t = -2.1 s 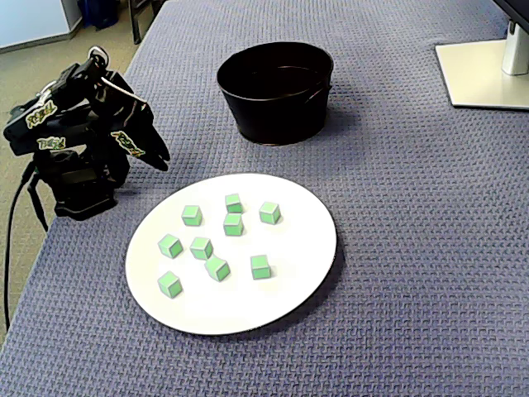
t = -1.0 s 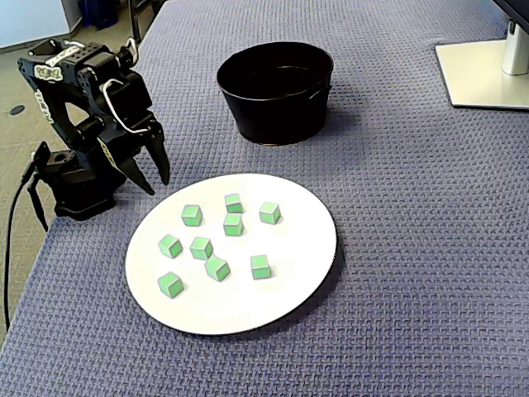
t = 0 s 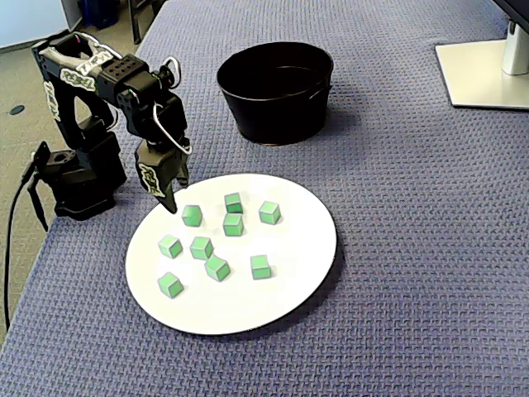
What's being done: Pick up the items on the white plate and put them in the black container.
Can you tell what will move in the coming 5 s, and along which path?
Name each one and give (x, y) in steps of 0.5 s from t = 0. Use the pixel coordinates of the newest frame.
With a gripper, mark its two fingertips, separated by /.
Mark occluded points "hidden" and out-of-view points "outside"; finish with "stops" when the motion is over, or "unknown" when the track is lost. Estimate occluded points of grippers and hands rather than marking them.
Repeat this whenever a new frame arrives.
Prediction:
green cube: (192, 215) (192, 215) (192, 218) (200, 211) (229, 112) (265, 15) (284, 31) (282, 65) hidden hidden hidden
gripper: (177, 218)/(186, 205) (186, 229)/(195, 214) (193, 239)/(201, 224) (190, 238)/(192, 236) (228, 146)/(231, 144) (279, 9)/(280, 6) (291, 41)/(291, 39) (283, 93)/(284, 91) (273, 87)/(277, 76) (237, 51)/(248, 36) (199, 158)/(227, 149)

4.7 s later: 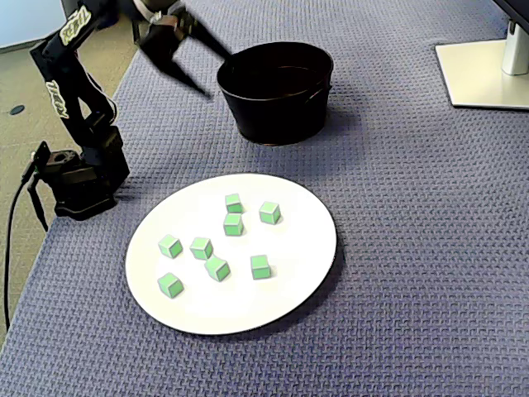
green cube: (233, 203) (233, 203) (233, 203) (230, 205) (226, 206) (227, 170) (235, 33) (258, 30) hidden hidden hidden
gripper: (212, 103)/(226, 93) (197, 167)/(239, 158) (206, 201)/(245, 202) (209, 214)/(241, 215) (214, 217)/(222, 217) (217, 201)/(220, 201) (232, 33)/(234, 30) (264, 33)/(265, 30) (272, 93)/(273, 91) (270, 103)/(282, 89) (261, 57)/(283, 34)

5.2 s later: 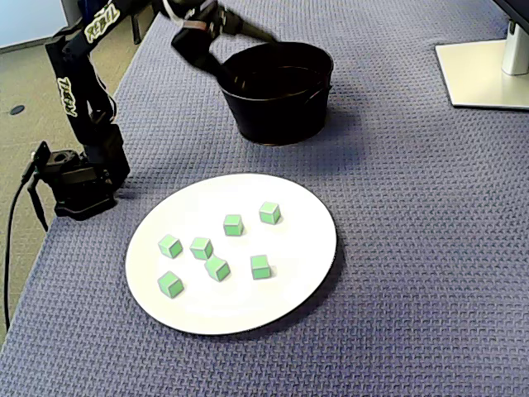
green cube: (233, 225) (233, 225) (233, 225) (233, 225) (232, 225) (226, 215) (219, 140) (240, 13) (261, 65) (268, 91) (264, 97)
gripper: (249, 92)/(277, 73) (211, 170)/(242, 171) (200, 215)/(230, 224) (207, 229)/(236, 237) (214, 227)/(232, 232) (217, 229)/(220, 230) (206, 155)/(209, 154) (234, 15)/(235, 12) (264, 81)/(265, 80) (263, 101)/(266, 98) (259, 41)/(277, 20)

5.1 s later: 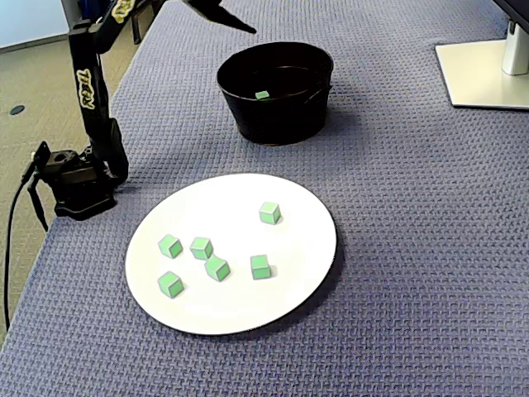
green cube: (269, 213) (269, 213) (269, 213) (269, 213) (269, 213) (266, 212) (259, 184) (250, 143) hidden (260, 71) (261, 90)
gripper: (256, 37)/(278, 13) (251, 132)/(284, 131) (243, 184)/(274, 201) (240, 214)/(273, 232) (243, 218)/(270, 234) (249, 217)/(259, 221) (244, 212)/(247, 213) (242, 78)/(244, 76) (249, 10)/(250, 8) (261, 81)/(262, 79) (259, 91)/(276, 72)

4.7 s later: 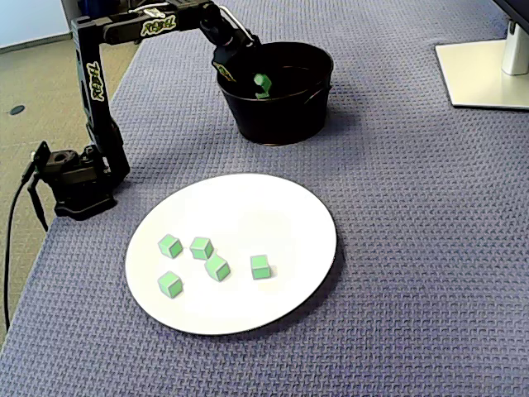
green cube: (263, 82) (260, 96) stops
green cube: (170, 246) (170, 246) (170, 246) (170, 246) (170, 246) (170, 246) (169, 246) (167, 246) (162, 243) (155, 198) hidden
gripper: (262, 92)/(264, 89) (255, 54)/(277, 31) (188, 58)/(213, 33) (134, 167)/(162, 180) (130, 219)/(157, 236) (140, 239)/(165, 255) (145, 239)/(167, 252) (149, 243)/(166, 253) (150, 243)/(152, 245) (146, 203)/(148, 204) outside

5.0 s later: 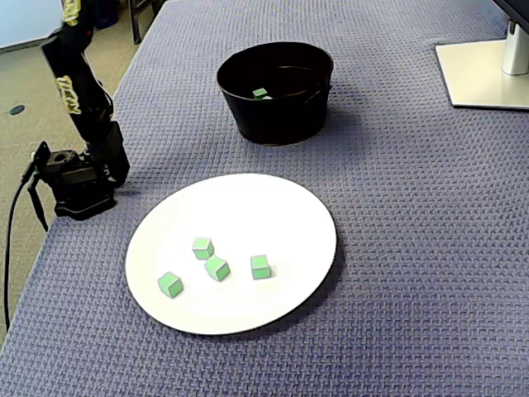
green cube: (203, 248) (203, 248) (203, 248) (203, 248) (203, 248) (203, 248) (203, 248) (203, 248) (199, 244) (192, 192) hidden
gripper: outside (282, 45)/(284, 43) (268, 100)/(271, 98) (250, 27)/(262, 9) (196, 122)/(227, 105) (180, 215)/(212, 215) (176, 241)/(202, 247) (183, 251)/(206, 257) (187, 255)/(195, 257) (180, 219)/(182, 219) (250, 6)/(251, 3)

